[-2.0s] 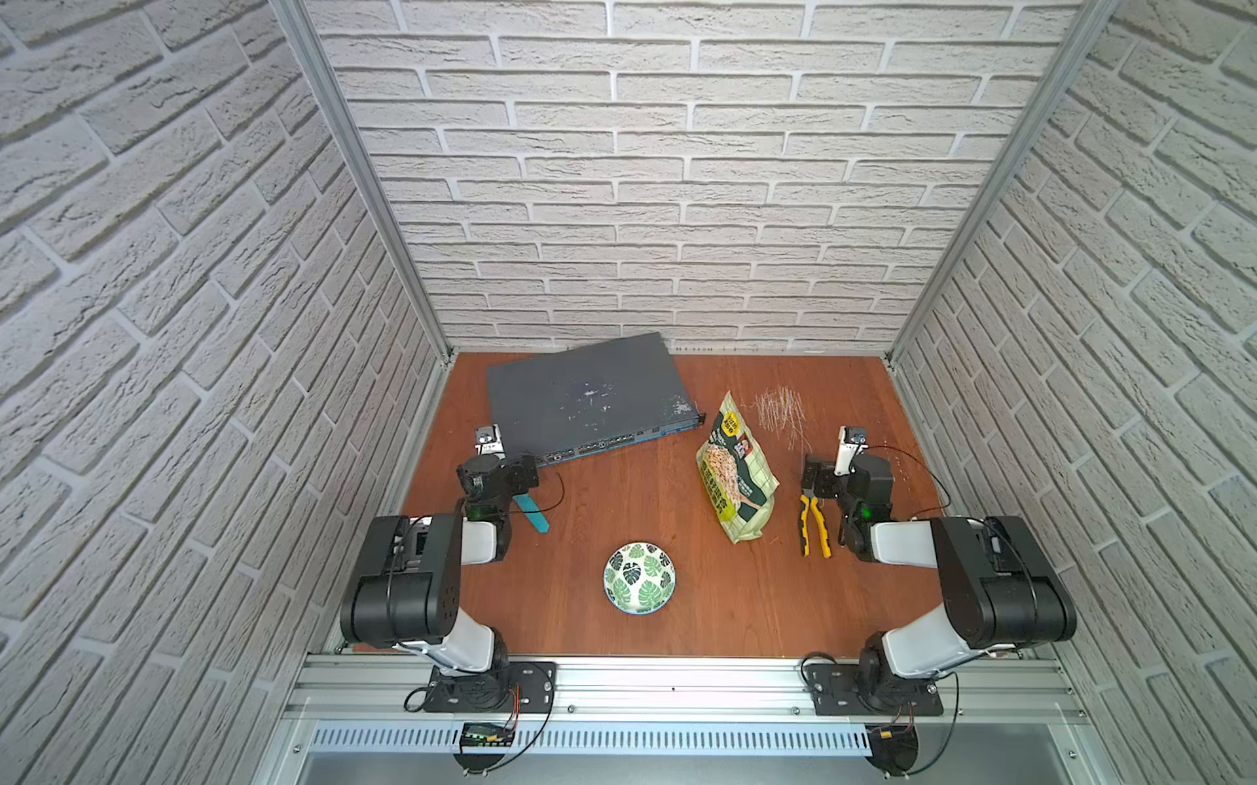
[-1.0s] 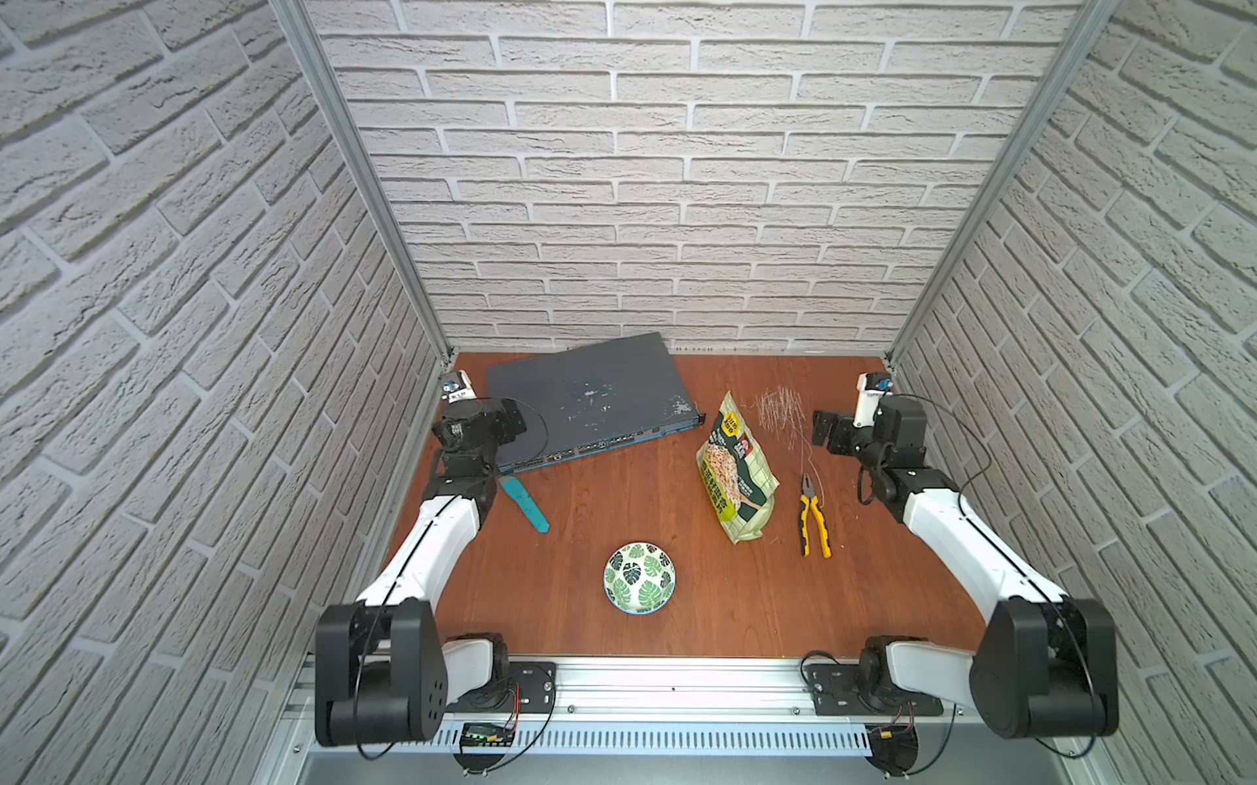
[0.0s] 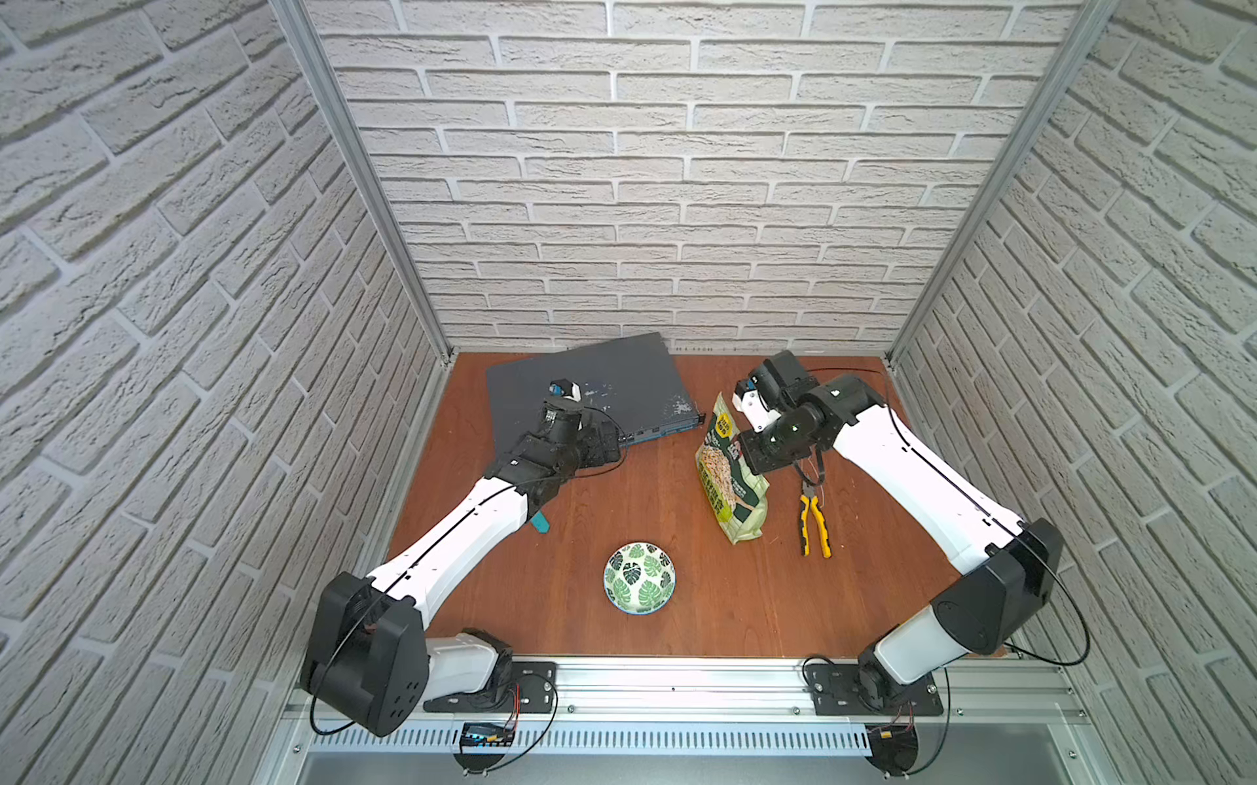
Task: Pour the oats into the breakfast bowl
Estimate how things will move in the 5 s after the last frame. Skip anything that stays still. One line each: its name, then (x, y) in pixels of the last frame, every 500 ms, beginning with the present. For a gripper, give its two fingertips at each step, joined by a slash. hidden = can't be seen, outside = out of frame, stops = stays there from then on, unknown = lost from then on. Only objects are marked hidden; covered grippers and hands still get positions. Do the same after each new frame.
green-yellow oats bag: (733, 473) (707, 477) stops
left gripper: (617, 426)/(619, 457) (632, 420)/(632, 451) (648, 418)/(646, 444) (699, 411)/(695, 423) (714, 416)/(710, 426) stops
right gripper: (740, 444)/(752, 469) (701, 440)/(709, 467) (705, 434)/(713, 457) (734, 429)/(736, 436) (731, 432)/(733, 438) (728, 433)/(730, 440) (718, 436)/(720, 444) (712, 434)/(714, 442) (710, 437)/(712, 445) stops

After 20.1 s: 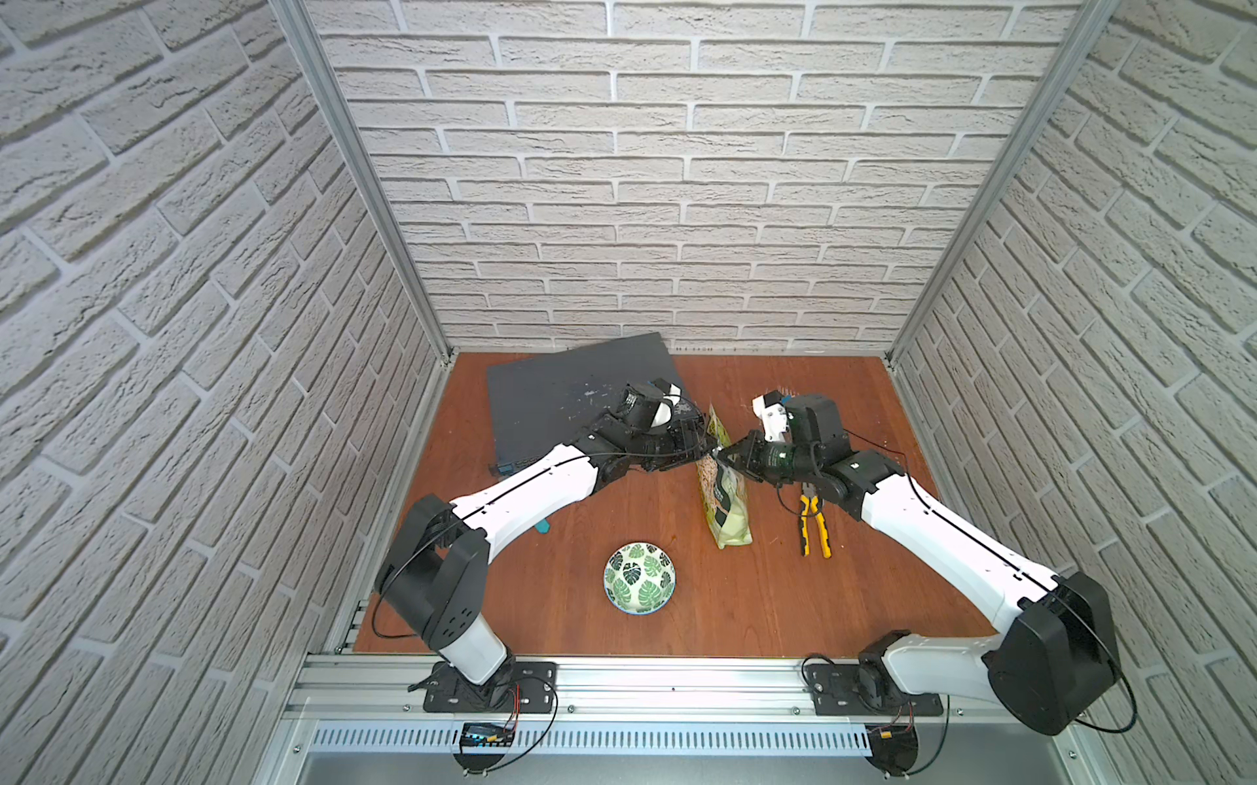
right gripper: (715, 451)/(717, 459) (720, 453)/(722, 461) (726, 454)/(728, 462) (734, 455)/(736, 464) (738, 455)/(740, 467) (732, 455)/(734, 466) (728, 453)/(730, 464) (729, 451)/(731, 463) (741, 449)/(743, 461) (751, 445)/(753, 459) (739, 445)/(745, 459)

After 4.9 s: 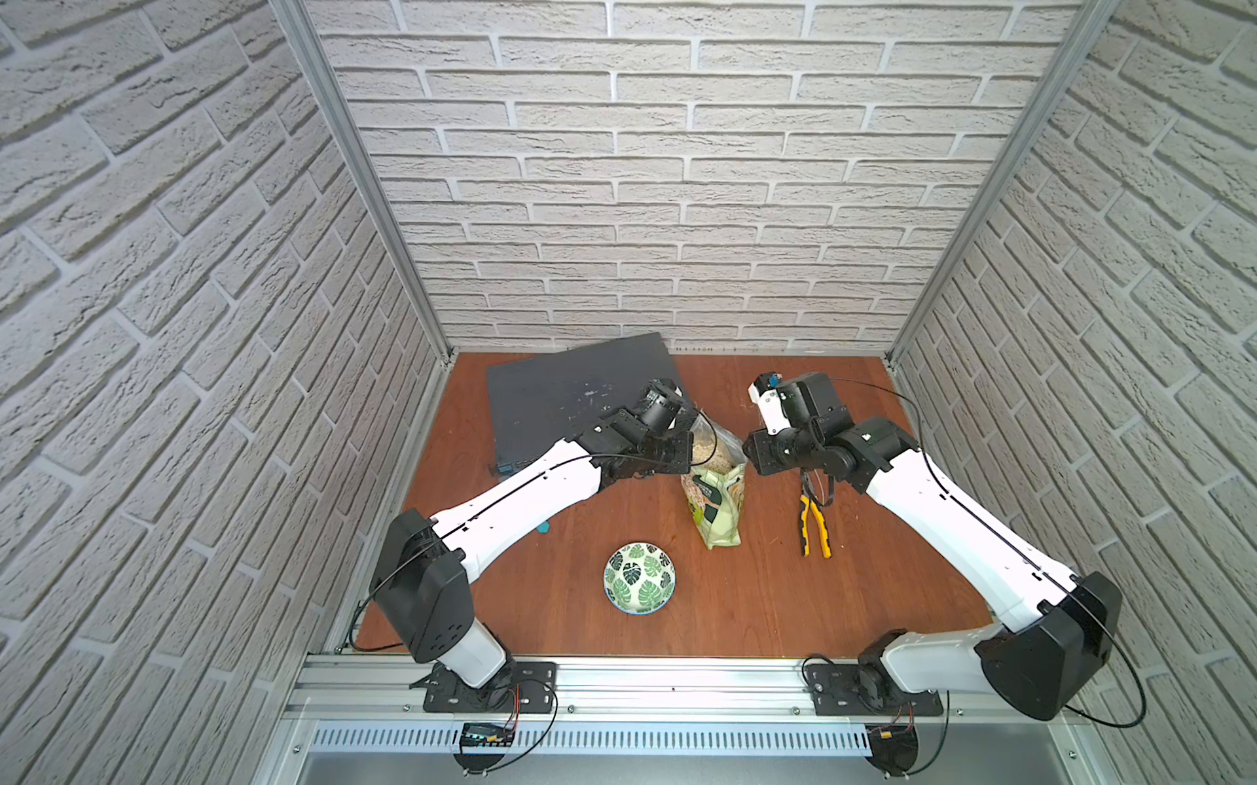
right gripper: (744, 445)/(750, 459) (726, 444)/(732, 459) (736, 440)/(742, 456) (731, 440)/(737, 455) (731, 440)/(736, 455) (731, 430)/(738, 448) (730, 451)/(752, 483) (697, 527)/(723, 560) (688, 517)/(704, 543) (695, 512)/(712, 543) (690, 504)/(705, 536)

